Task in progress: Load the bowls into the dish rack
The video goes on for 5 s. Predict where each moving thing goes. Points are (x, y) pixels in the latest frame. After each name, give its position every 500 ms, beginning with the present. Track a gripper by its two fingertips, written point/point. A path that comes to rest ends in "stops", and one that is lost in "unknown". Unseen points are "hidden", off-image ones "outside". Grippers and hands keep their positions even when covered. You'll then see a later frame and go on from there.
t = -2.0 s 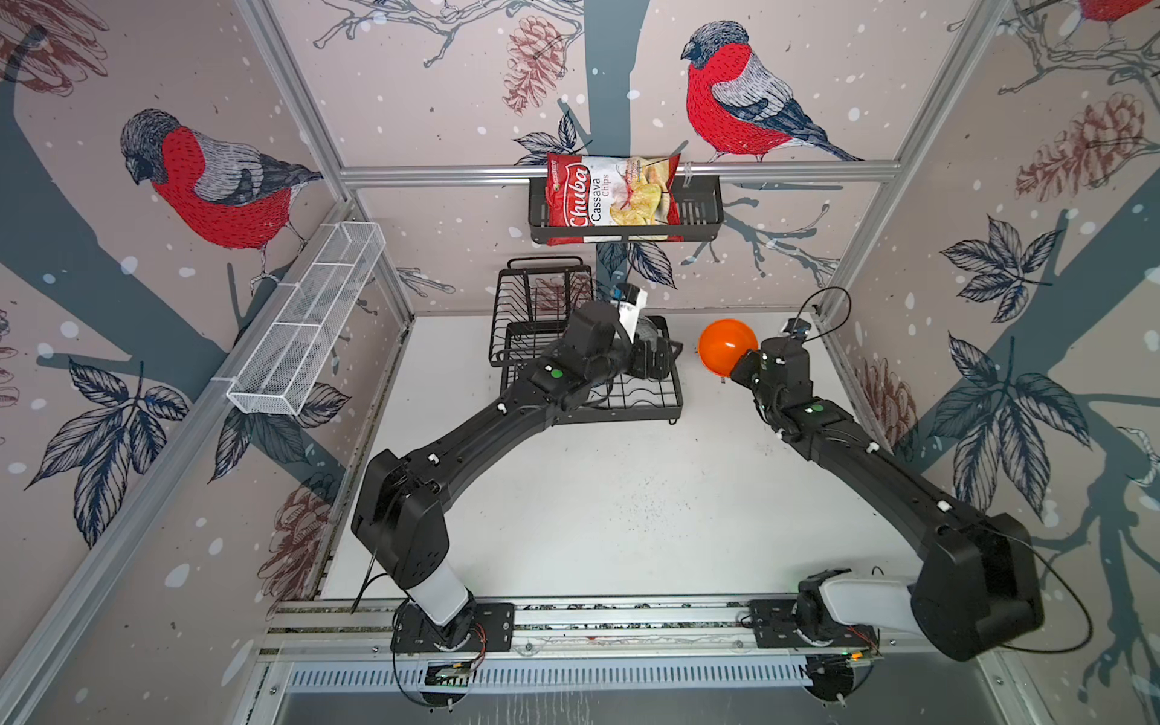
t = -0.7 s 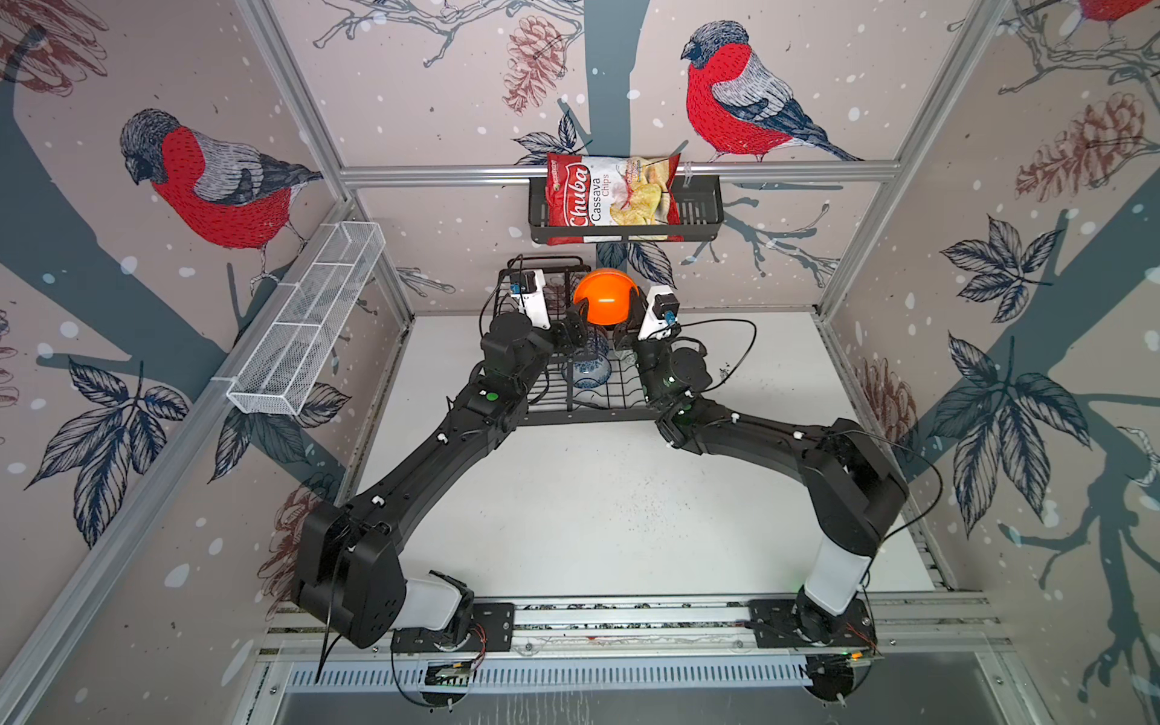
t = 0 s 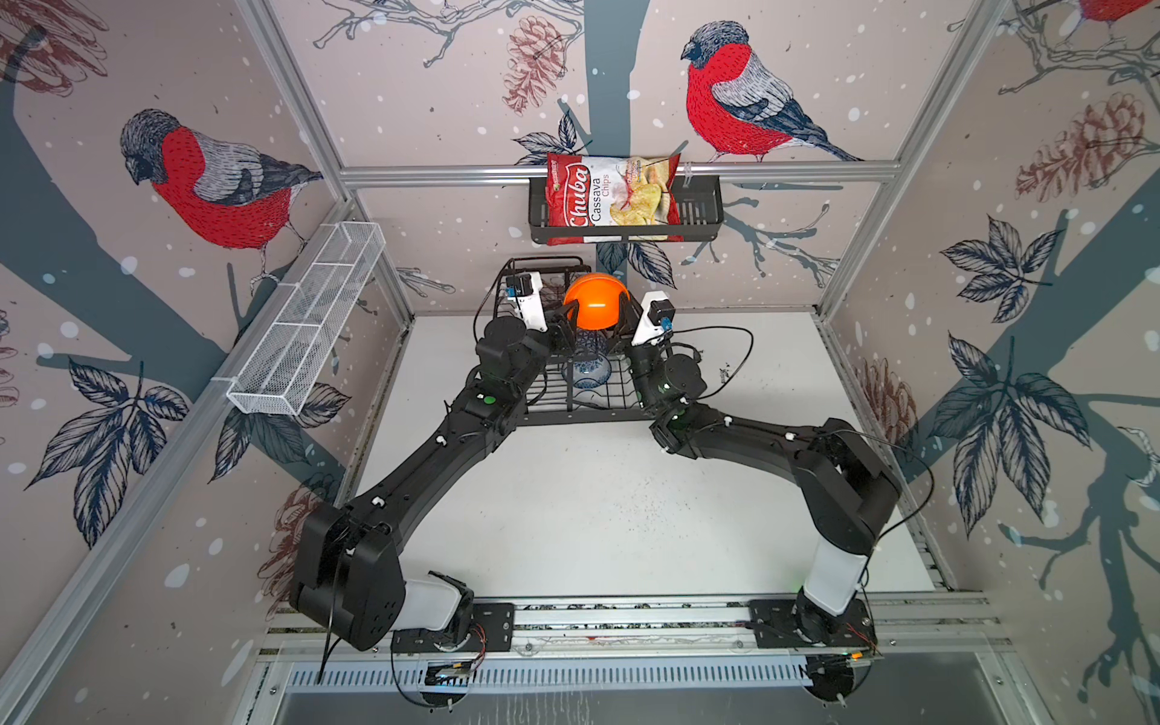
orange bowl: (596, 301) (578, 303) (551, 299) (524, 294) (523, 296) (528, 299) (533, 301) (530, 288) (559, 286) (580, 291) (585, 288)
robot's left gripper: (561, 302)/(576, 302) (556, 304)/(559, 304) (529, 307)/(531, 307) (496, 302)/(498, 301) (507, 310)/(510, 310) (504, 307)/(506, 307) (506, 307)/(509, 307) (495, 297)/(497, 296) (521, 286)/(524, 286) (557, 296)/(560, 296) (553, 299)/(556, 299)
robot's right gripper: (622, 293)/(625, 293) (606, 296)/(609, 295) (581, 299)/(603, 292) (571, 287)/(603, 278) (590, 268)/(608, 276) (560, 283)/(566, 296) (566, 279)/(565, 294) (561, 281)/(562, 297) (570, 278)/(570, 292) (586, 278)/(585, 282) (582, 282)/(582, 283)

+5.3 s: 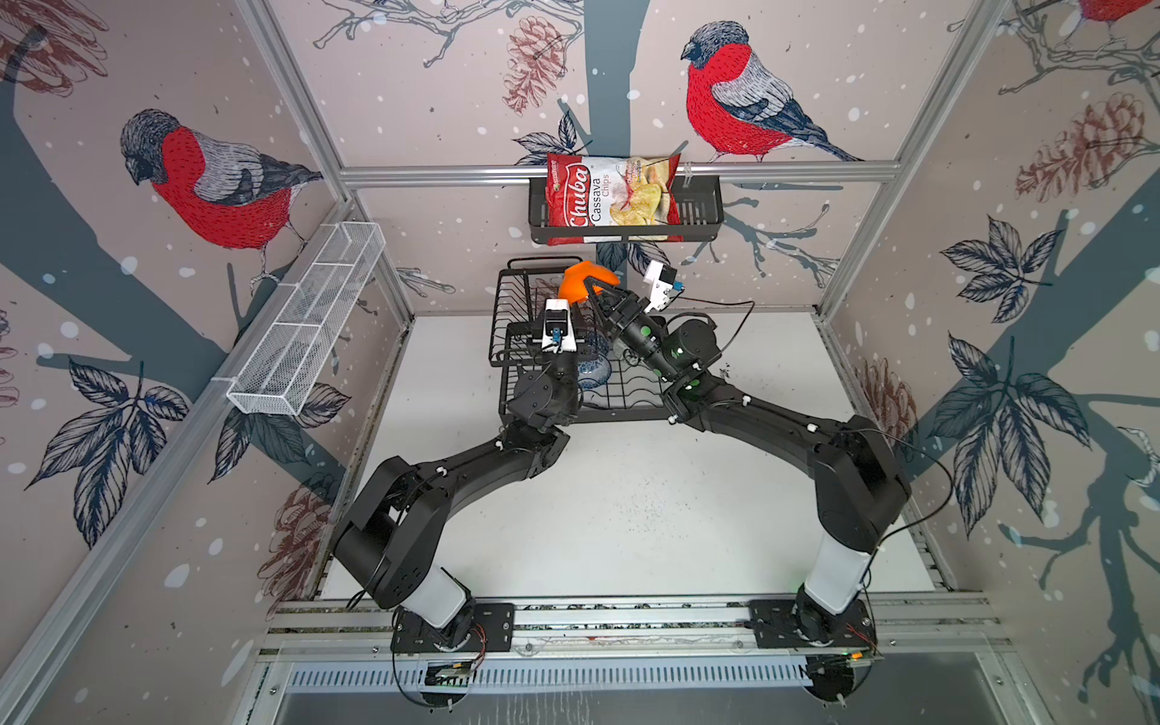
orange bowl: (587, 285) (604, 283) (649, 284) (654, 320) (644, 345) (640, 352) (637, 356) (636, 359) stops
robot's left gripper: (551, 294)/(573, 294) (532, 300)/(586, 304) (542, 295)/(592, 305) (561, 315)/(606, 327) (563, 317)/(607, 329) (564, 320)/(609, 331) (566, 319)/(610, 331) (566, 319)/(610, 331) (560, 317)/(603, 327) stops
robot's right gripper: (588, 280)/(587, 280) (604, 281)/(604, 281) (651, 276)/(651, 277) (652, 309)/(652, 310) (641, 332)/(641, 333) (639, 337)/(639, 338) (634, 342)/(634, 343) (634, 343)/(634, 344) (635, 346)/(635, 347) stops

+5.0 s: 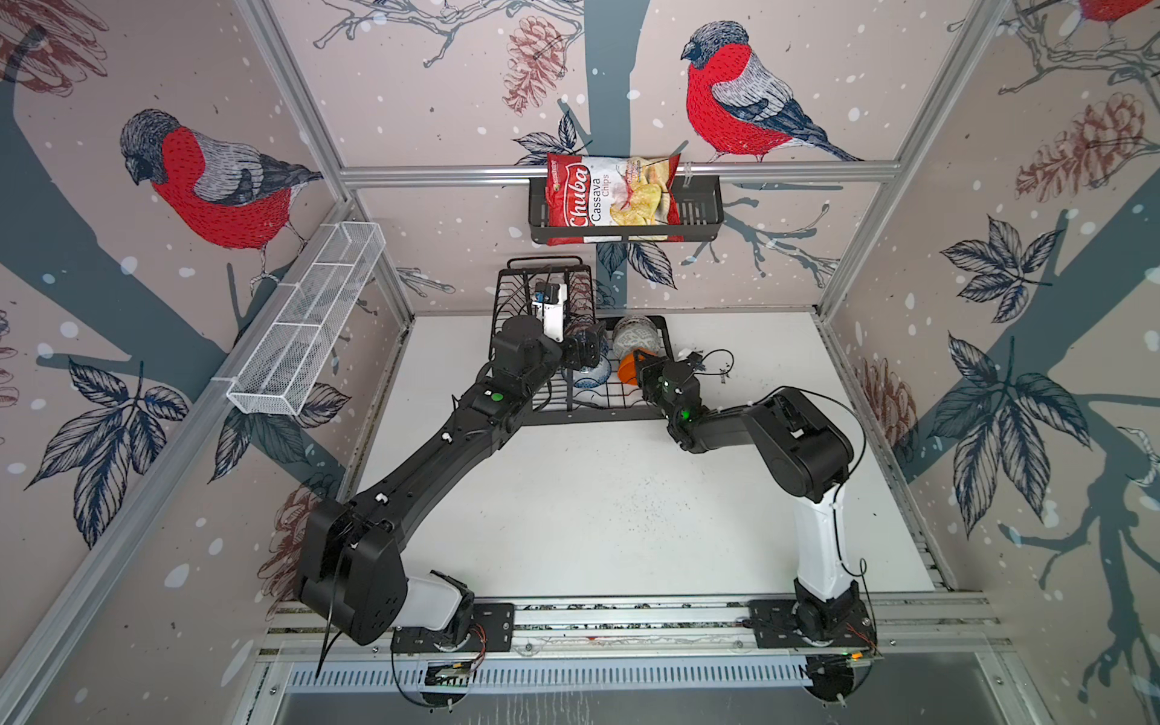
robot's left gripper: (559, 315)/(603, 324) (559, 315)/(603, 324) (559, 315)/(602, 324) (558, 315)/(602, 324) (557, 314)/(601, 323) (554, 314)/(598, 322) (555, 314)/(598, 322) (554, 314)/(598, 322) (551, 312)/(595, 319) (475, 295)/(524, 293) (419, 380)/(463, 359)
robot's right gripper: (635, 352)/(635, 353) (635, 353)/(635, 354) (635, 353)/(635, 354) (633, 351)/(634, 352) (633, 353)/(633, 355) (634, 353)/(635, 356) (632, 351)/(634, 358) (634, 344)/(636, 353) (636, 337)/(642, 352) (675, 322)/(693, 351) (749, 345)/(788, 371)

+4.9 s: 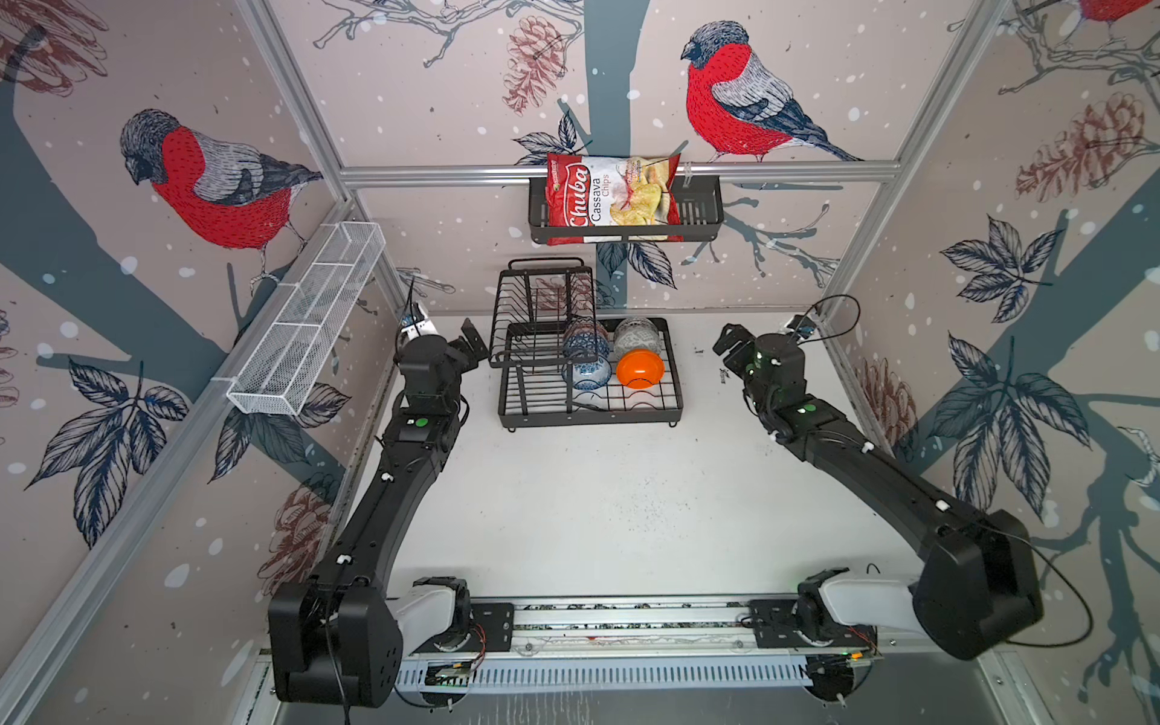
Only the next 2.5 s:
robot's left gripper: (423, 338)/(469, 321) (406, 448)/(446, 421) (419, 439)/(462, 421) (436, 413)/(480, 404) stops
robot's right gripper: (727, 327)/(760, 353) (791, 406)/(834, 433) (793, 414)/(839, 436) (792, 405)/(838, 426) (795, 397)/(840, 416) (786, 400)/(831, 416)

